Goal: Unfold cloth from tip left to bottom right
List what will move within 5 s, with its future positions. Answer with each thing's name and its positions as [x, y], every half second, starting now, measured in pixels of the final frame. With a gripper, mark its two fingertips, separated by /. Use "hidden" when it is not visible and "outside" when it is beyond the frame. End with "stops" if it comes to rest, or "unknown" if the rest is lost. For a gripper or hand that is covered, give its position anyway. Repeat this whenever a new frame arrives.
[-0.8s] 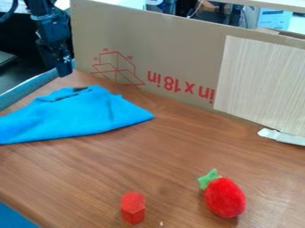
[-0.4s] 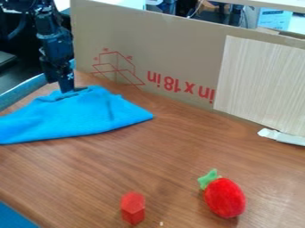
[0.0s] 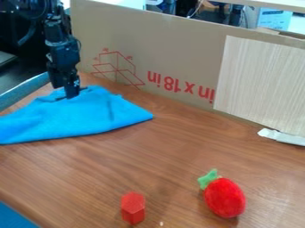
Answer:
blue cloth: [74, 116] [74, 116] [74, 115] [74, 115] [74, 115] [74, 115] [74, 116] [74, 117] [73, 117] [72, 119] [70, 122]
black robot gripper: [73, 97]/[59, 87] [73, 98]/[59, 87] [70, 97]/[62, 92] [68, 97]/[64, 94] [69, 96]/[61, 93] [71, 98]/[58, 92] [69, 101]/[58, 96] [66, 104]/[58, 100] [64, 108]/[59, 104] [57, 123]/[54, 119] [48, 147]/[47, 142]

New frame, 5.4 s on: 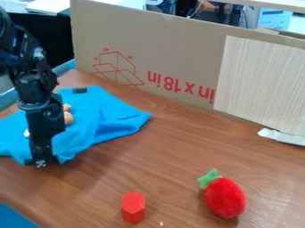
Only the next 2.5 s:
blue cloth: [68, 124] [69, 136] [70, 141] [70, 142] stops
black robot gripper: [41, 167]/[41, 160] [32, 190]/[33, 183] [37, 195]/[38, 188] [43, 194]/[43, 188] [48, 194]/[48, 188] [51, 193]/[50, 188]

